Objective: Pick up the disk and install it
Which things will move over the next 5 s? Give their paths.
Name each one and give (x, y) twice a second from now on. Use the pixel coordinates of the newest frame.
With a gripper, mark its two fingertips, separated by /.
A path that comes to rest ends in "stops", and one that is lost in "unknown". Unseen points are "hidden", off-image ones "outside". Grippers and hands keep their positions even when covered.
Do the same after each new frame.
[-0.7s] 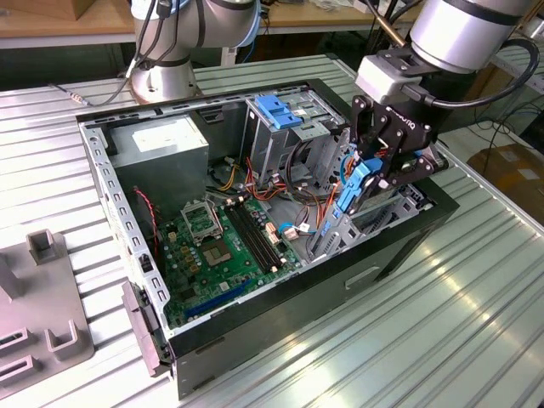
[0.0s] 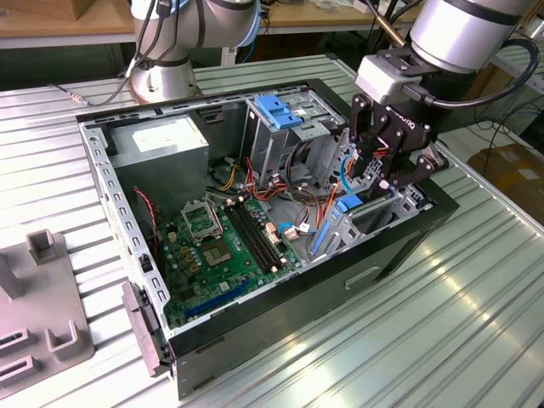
gripper: (358, 173)/(375, 191) (363, 179)/(369, 186) (366, 183)/(366, 183) (366, 183)/(366, 183) (366, 183)/(366, 183) (367, 182)/(367, 183) (370, 181)/(370, 181) (375, 179)/(375, 180) (382, 177)/(382, 177) (386, 175)/(386, 175) (393, 170)/(393, 170)

